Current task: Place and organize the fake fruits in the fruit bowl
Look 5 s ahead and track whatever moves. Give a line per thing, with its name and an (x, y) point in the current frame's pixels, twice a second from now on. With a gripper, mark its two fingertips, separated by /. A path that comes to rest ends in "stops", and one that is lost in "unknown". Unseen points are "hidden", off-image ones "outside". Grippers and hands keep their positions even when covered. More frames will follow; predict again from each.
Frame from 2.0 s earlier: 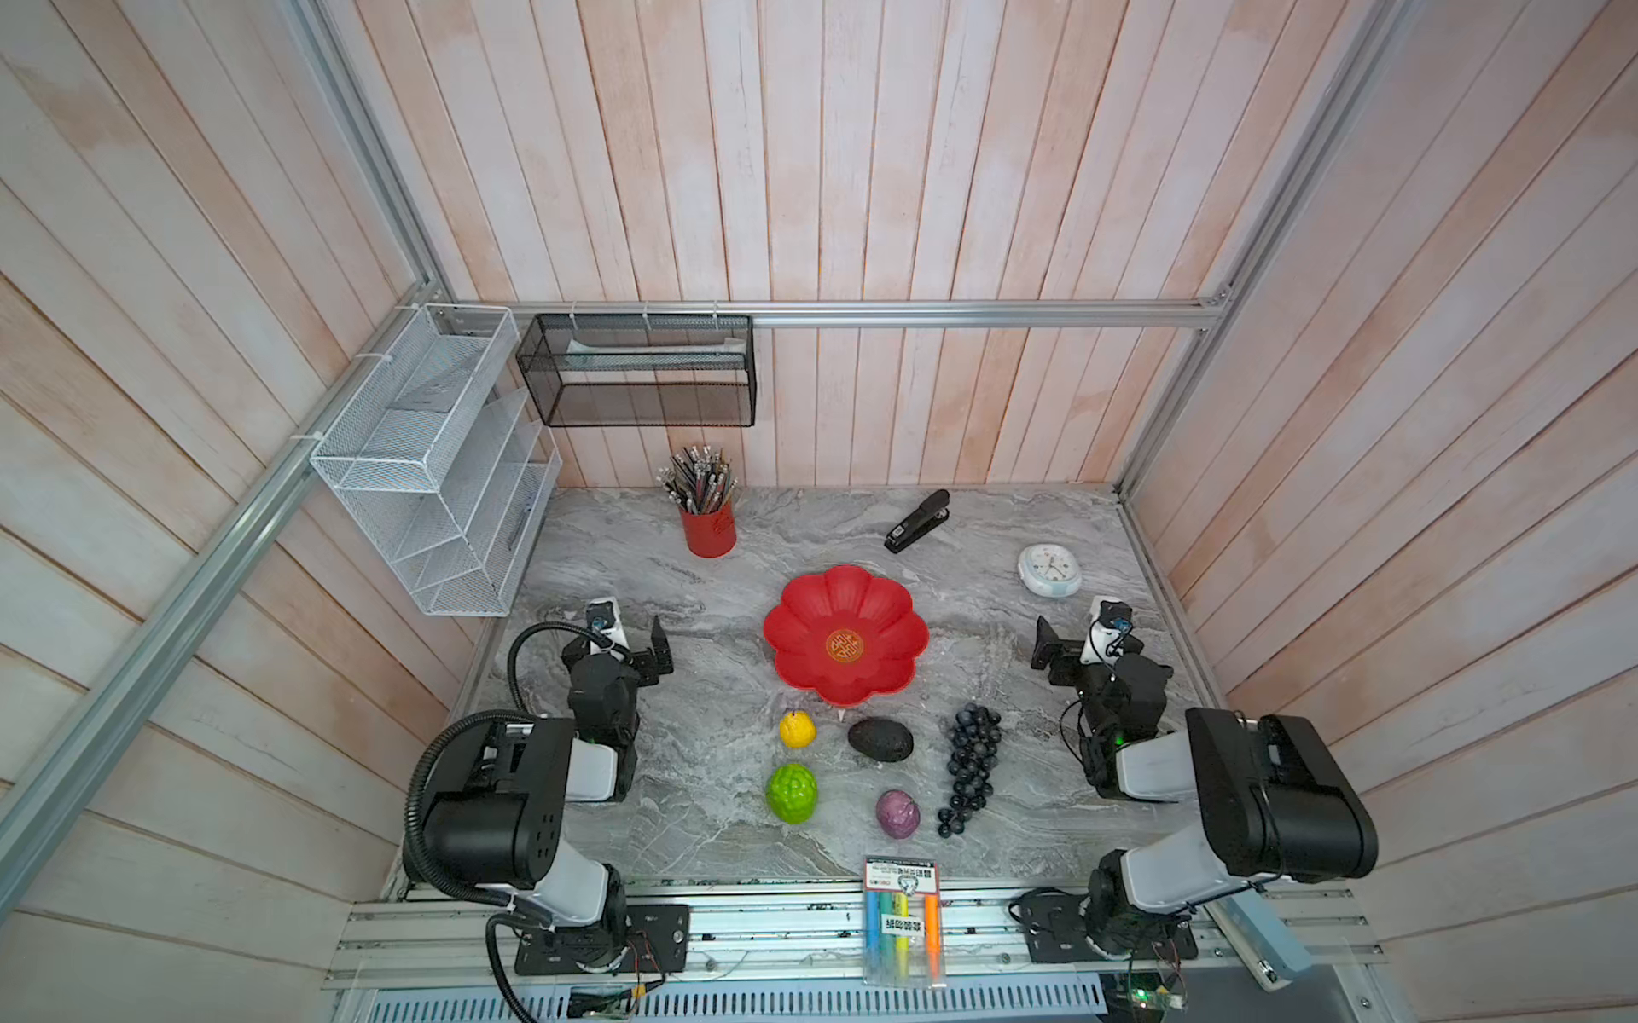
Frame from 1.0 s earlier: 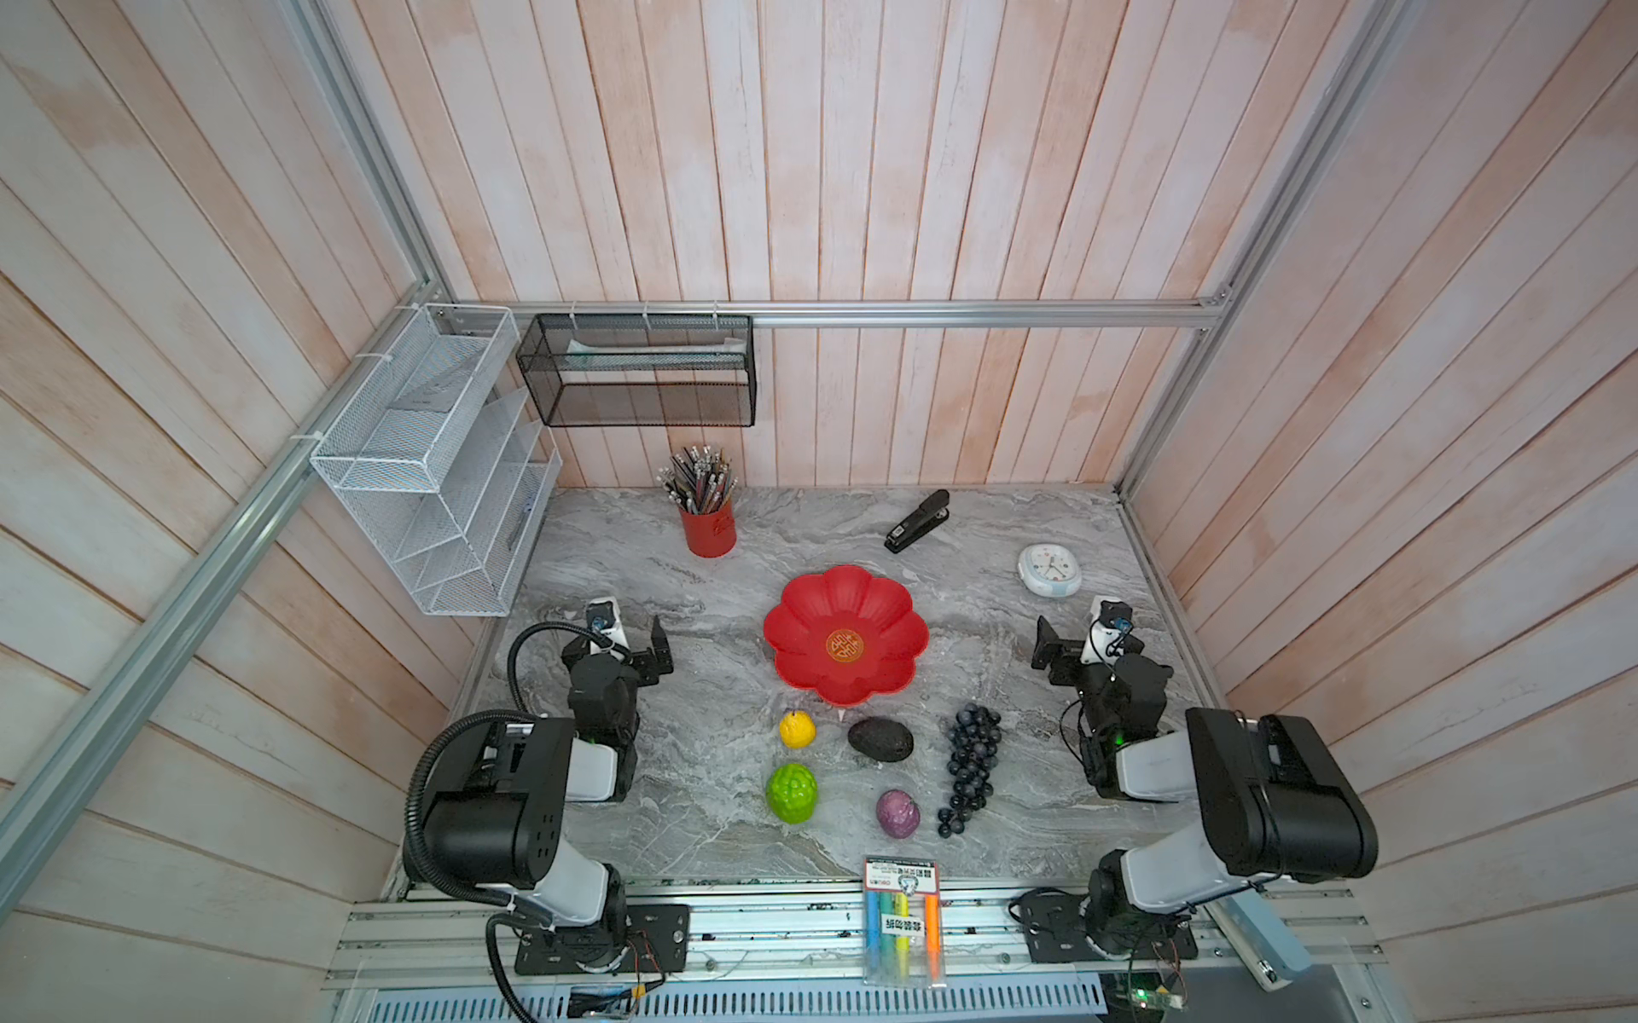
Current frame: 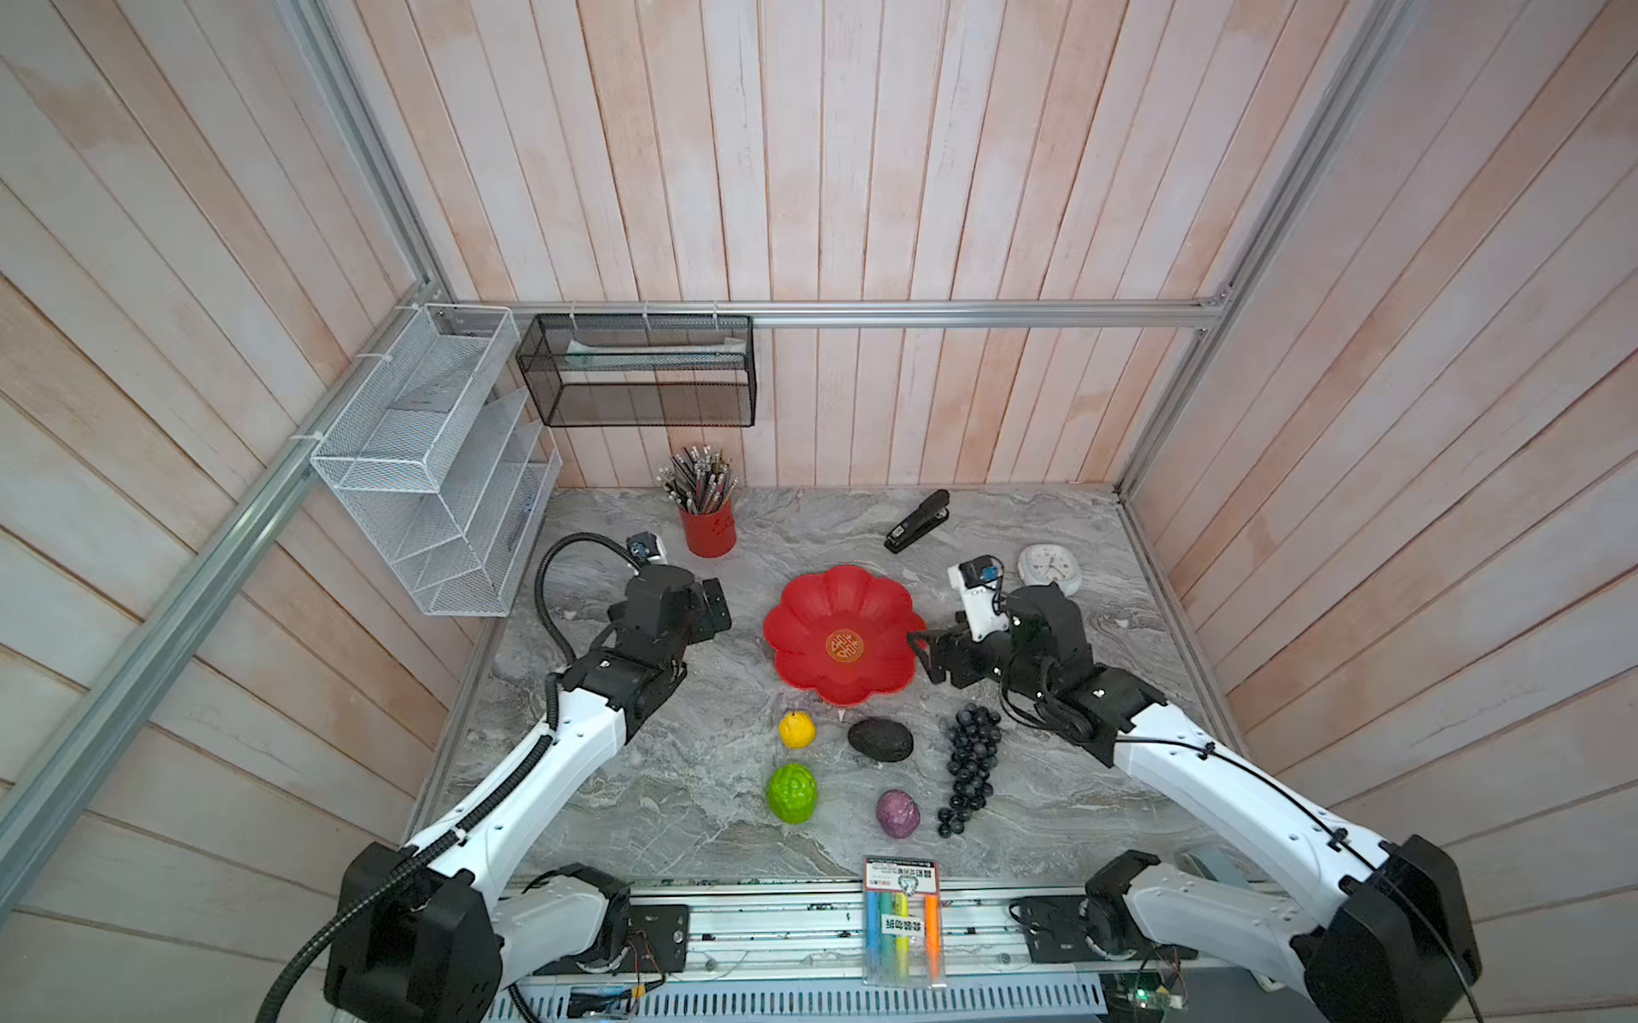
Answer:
dark avocado: (880, 739) (880, 739) (880, 738) (878, 734) (880, 708) (865, 604) (860, 624) stops
robot's left gripper: (646, 603)/(711, 585) (650, 611)/(714, 592) (654, 611)/(717, 594) (653, 613)/(717, 595) (651, 609)/(715, 591) (652, 616)/(716, 597) (659, 632)/(723, 614) (668, 638)/(732, 622) (735, 670)/(797, 669) (773, 726)/(826, 735) (785, 729)/(821, 735)
robot's right gripper: (910, 635)/(955, 618) (870, 737)/(911, 706) (866, 759)/(901, 728) (869, 753)/(891, 732) (871, 730)/(894, 709) (849, 617)/(874, 606) (844, 637)/(868, 629) (842, 634)/(875, 626) (849, 591)/(890, 579) (877, 633)/(917, 619) (877, 630)/(916, 616)

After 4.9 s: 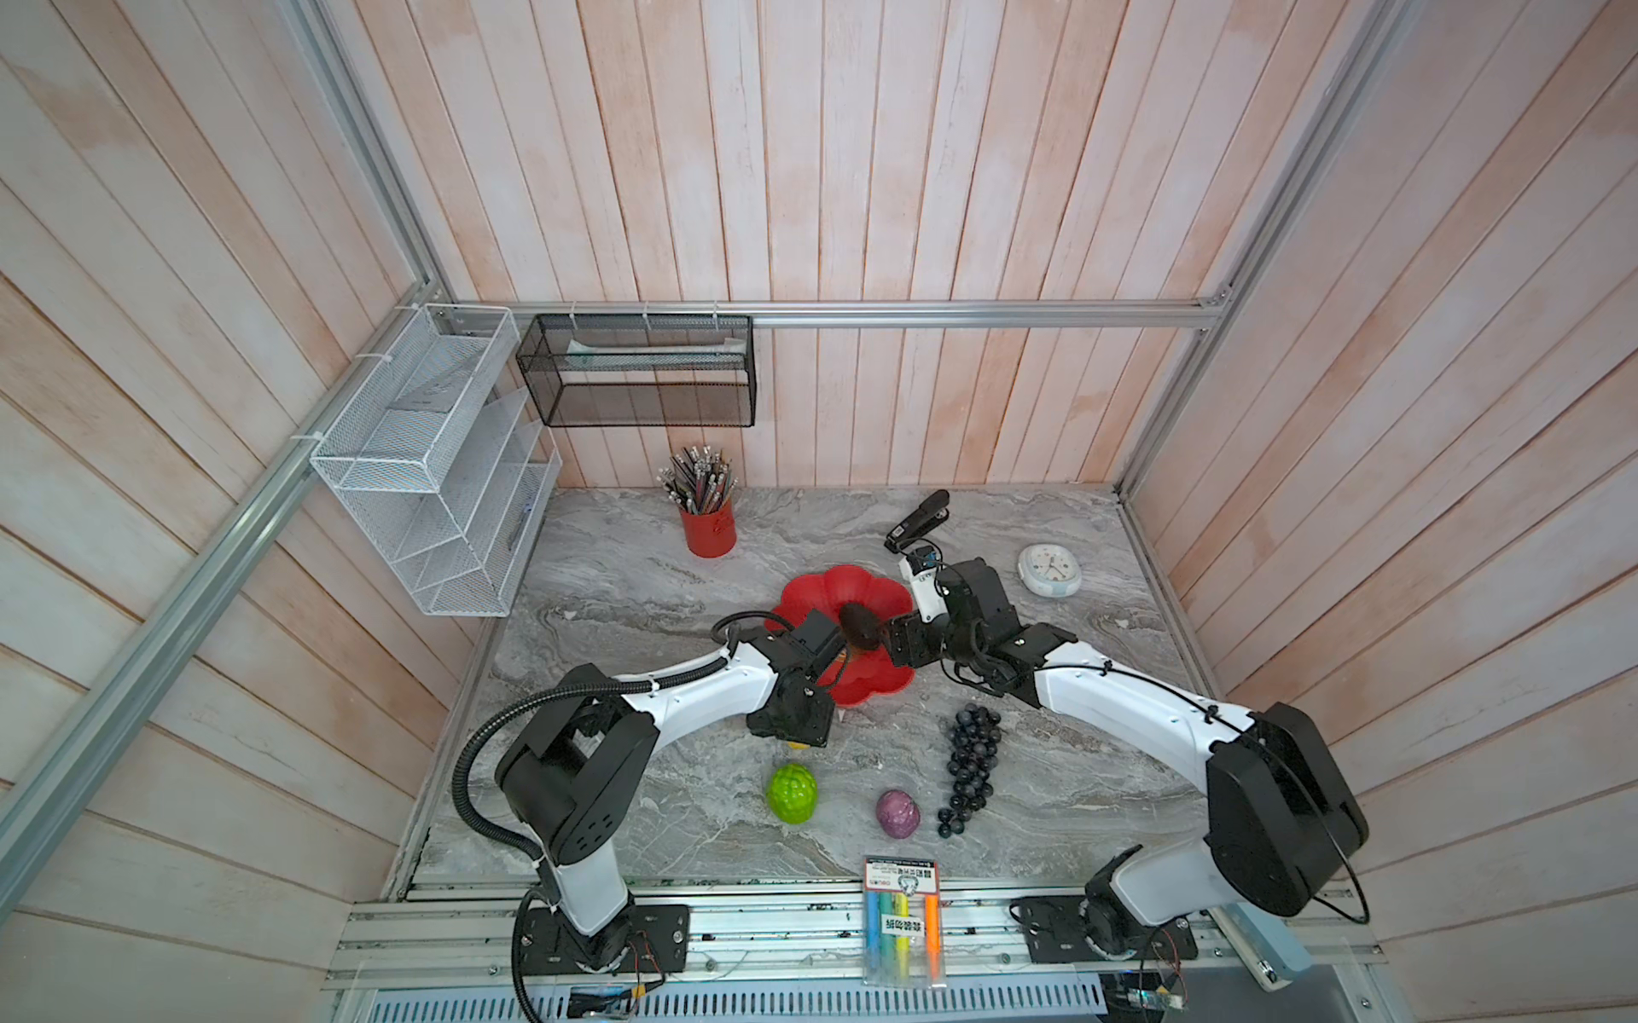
robot's left gripper: (782, 730)/(821, 737) (783, 729)/(815, 734) (787, 657)/(818, 660) (804, 622)/(832, 625) (811, 622)/(842, 624) (805, 615)/(849, 617) (764, 636)/(813, 636) (747, 641)/(799, 639) (741, 656)/(793, 654) (725, 665)/(778, 660) (715, 678)/(768, 672)
robot's right gripper: (877, 630)/(916, 617) (877, 629)/(916, 615) (892, 611)/(933, 595) (897, 633)/(938, 617) (896, 645)/(936, 629) (898, 650)/(939, 633) (882, 757)/(923, 737) (871, 816)/(913, 800) (876, 813)/(901, 803) (860, 691)/(885, 682) (842, 645)/(865, 636)

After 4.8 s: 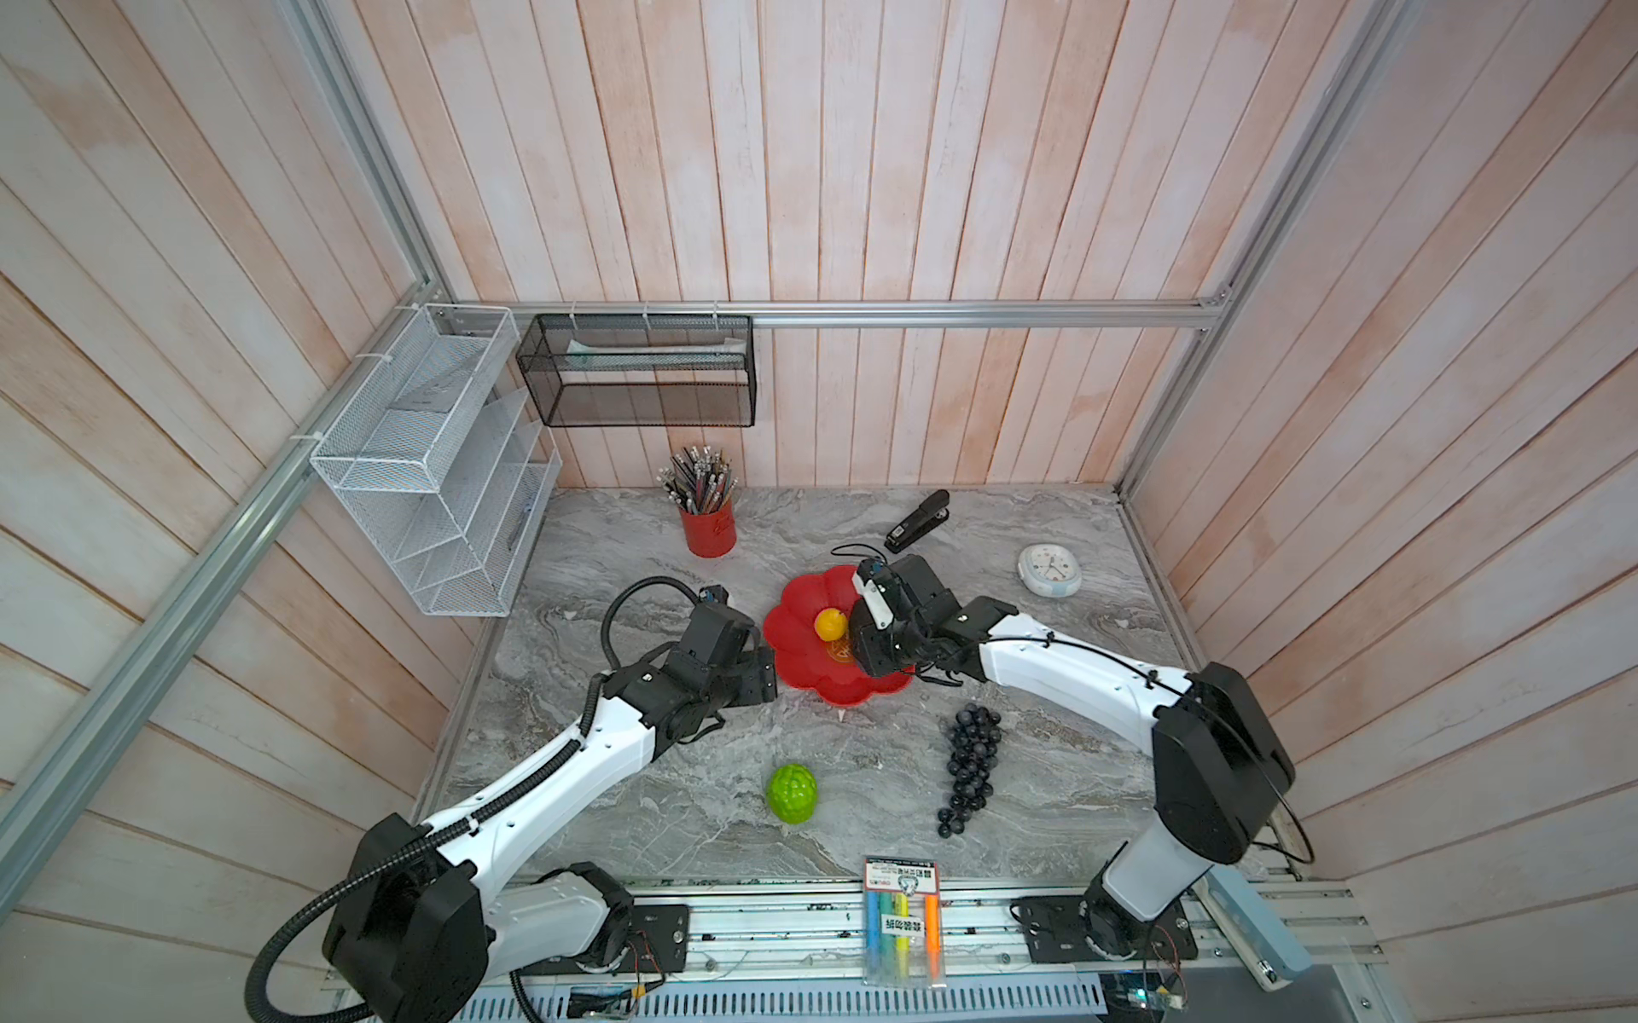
green bumpy fruit: (793, 793) (793, 793) (793, 793) (793, 793) (793, 793) (794, 793) (793, 785) (791, 739) (812, 644) stops
robot's left gripper: (719, 672)/(772, 667) (710, 690)/(764, 684) (733, 731)/(786, 731) (739, 761)/(799, 764) (751, 783)/(816, 795) (766, 787)/(822, 801) (774, 788)/(818, 799) (767, 728)/(812, 732) (792, 637)/(831, 640) stops
robot's right gripper: (853, 650)/(876, 641) (840, 647)/(862, 639) (837, 654)/(864, 644) (834, 646)/(873, 629) (854, 647)/(895, 629) (859, 660)/(900, 642) (861, 661)/(901, 644) (871, 653)/(912, 636) (932, 662)/(976, 654) (972, 672)/(1013, 674) (974, 691)/(1009, 699)

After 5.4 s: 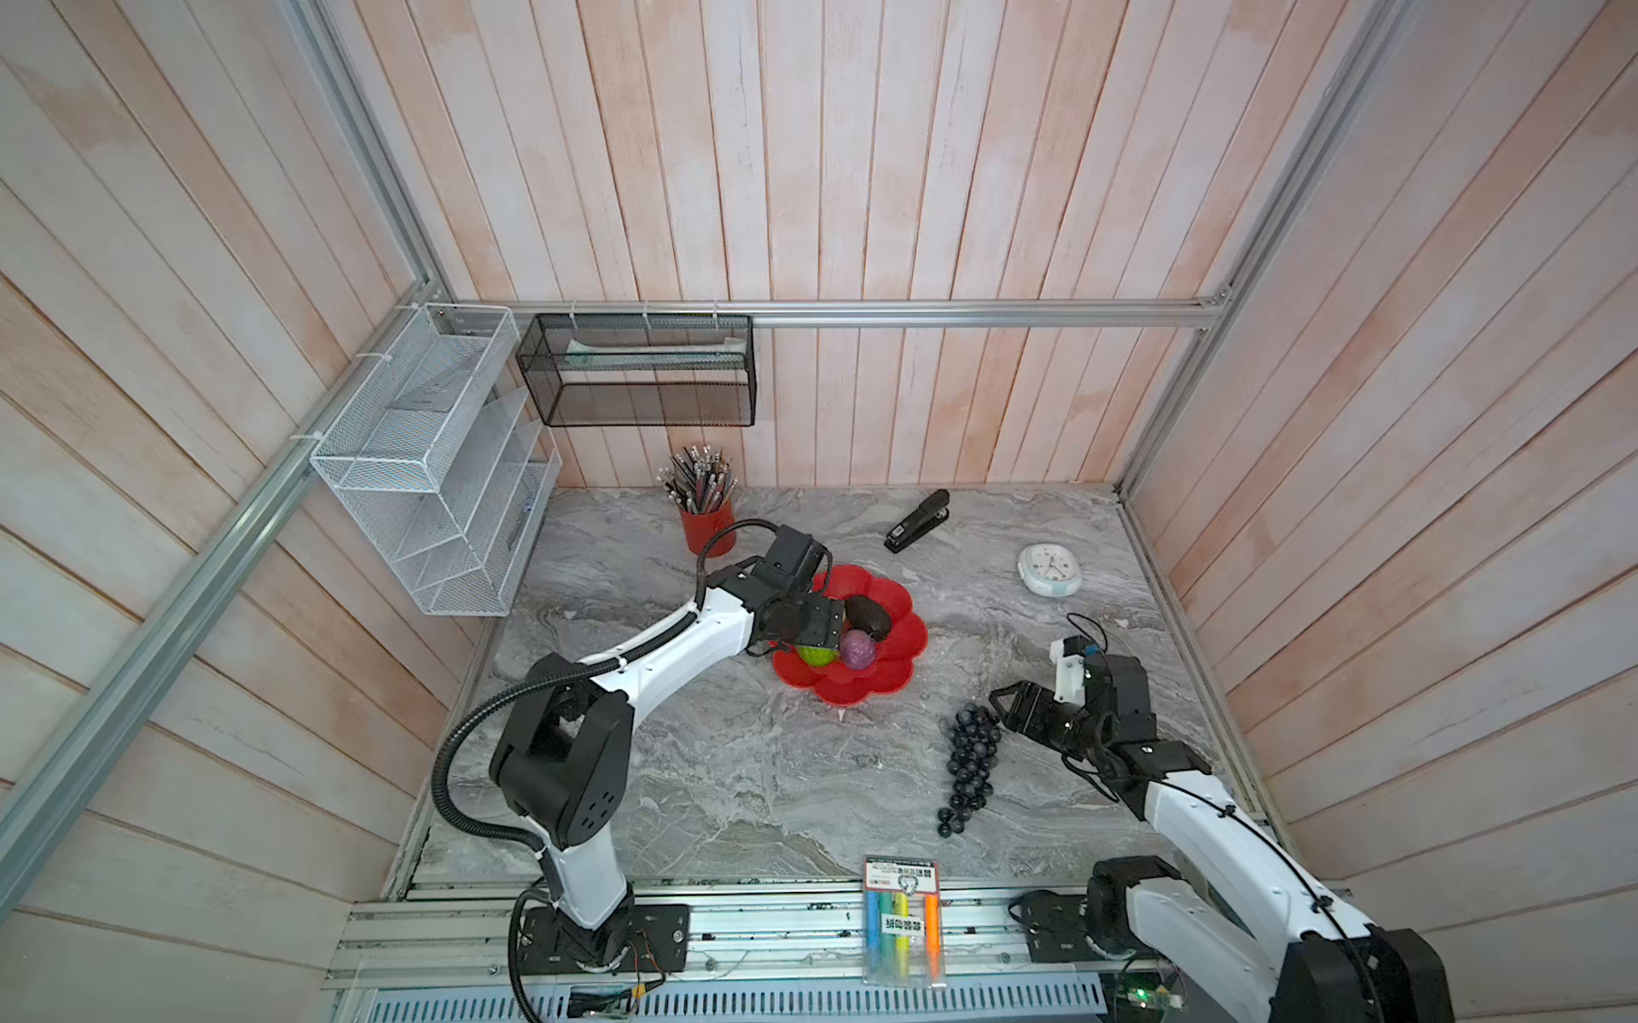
bunch of dark grapes: (970, 765) (970, 765) (970, 765) (969, 765) (967, 765) (973, 762) (975, 698) (938, 629) (855, 637) (829, 642) (840, 655)
robot's left gripper: (784, 623)/(837, 628) (773, 626)/(827, 630) (765, 628)/(819, 630) (765, 626)/(819, 629) (766, 627)/(820, 629) (764, 635)/(818, 635) (757, 637)/(811, 637) (753, 639)/(807, 636) (743, 652)/(797, 646) stops
robot's right gripper: (992, 696)/(1022, 710) (984, 709)/(1005, 720) (998, 716)/(1016, 730) (995, 719)/(1004, 729) (996, 719)/(997, 720) (1008, 689)/(1008, 689) (988, 643)/(989, 643) (946, 570)/(947, 570) (864, 579)/(865, 579) (820, 595)/(821, 595) (833, 611)/(833, 611)

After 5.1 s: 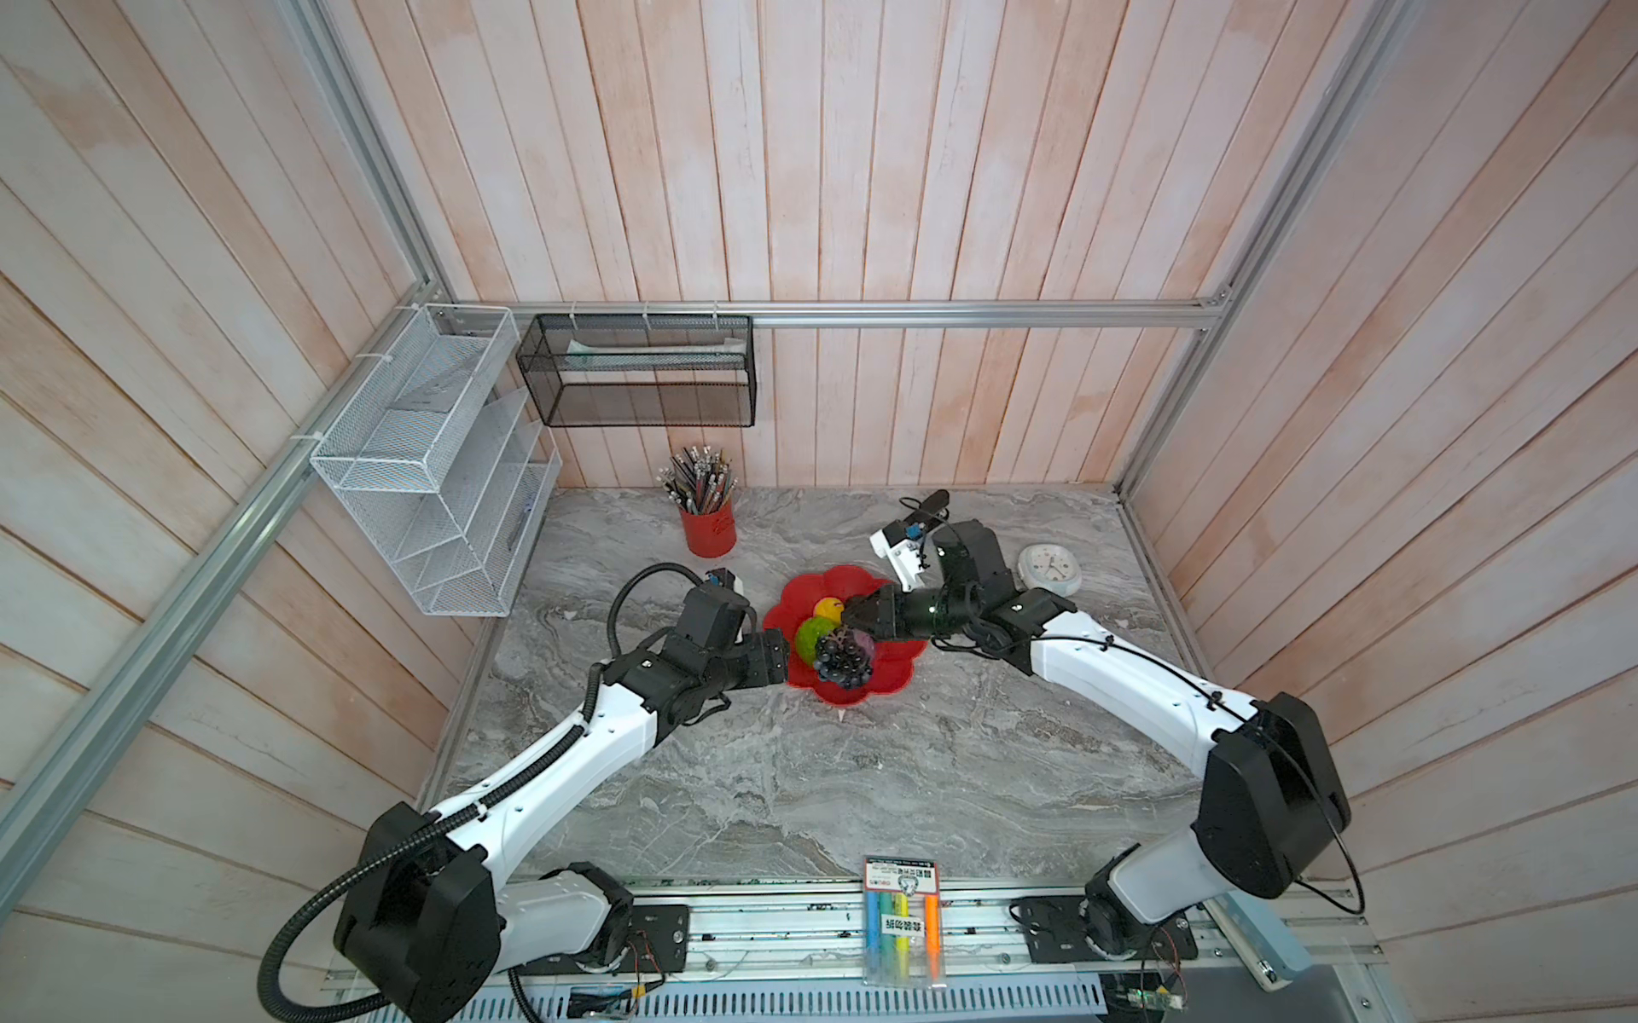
bunch of dark grapes: (842, 657) (860, 656) (877, 652) stops
robot's left gripper: (733, 655)/(787, 648) (737, 658)/(791, 651) (741, 658)/(794, 652) (743, 659)/(796, 653) (745, 664)/(798, 657) (742, 665)/(795, 659) (742, 666)/(794, 660) (742, 668)/(794, 662) (731, 669)/(786, 661) (695, 631)/(759, 622) (599, 653)/(672, 649)
robot's right gripper: (842, 616)/(842, 616) (874, 610)/(874, 610) (907, 609)/(907, 609) (904, 605)/(905, 606) (891, 594)/(900, 595) (918, 592)/(928, 592) (904, 624)/(910, 624) (895, 617)/(903, 617) (903, 587)/(923, 583) (951, 579)/(992, 572) (1029, 604)/(1093, 603)

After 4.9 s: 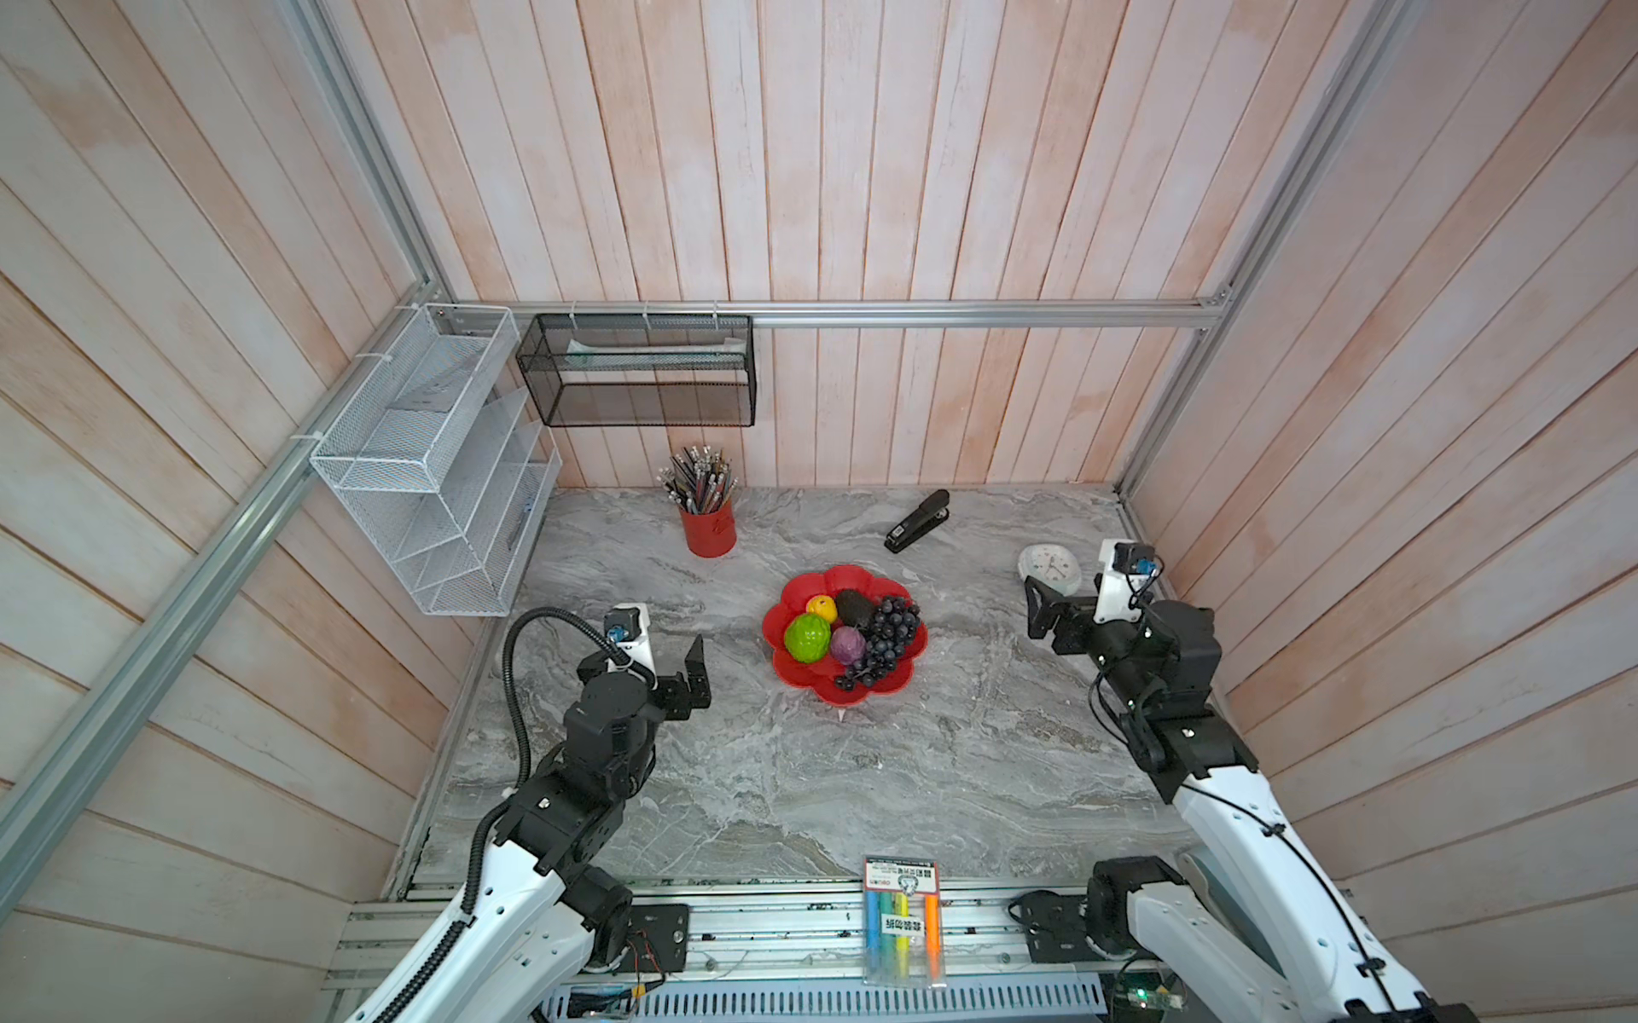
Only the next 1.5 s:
robot's left gripper: (626, 641)/(699, 640) (566, 660)/(633, 645) (587, 637)/(649, 626) (587, 632)/(649, 620)
robot's right gripper: (1028, 580)/(1092, 578) (1052, 633)/(1118, 641) (1051, 629)/(1112, 638) (1045, 619)/(1106, 624)

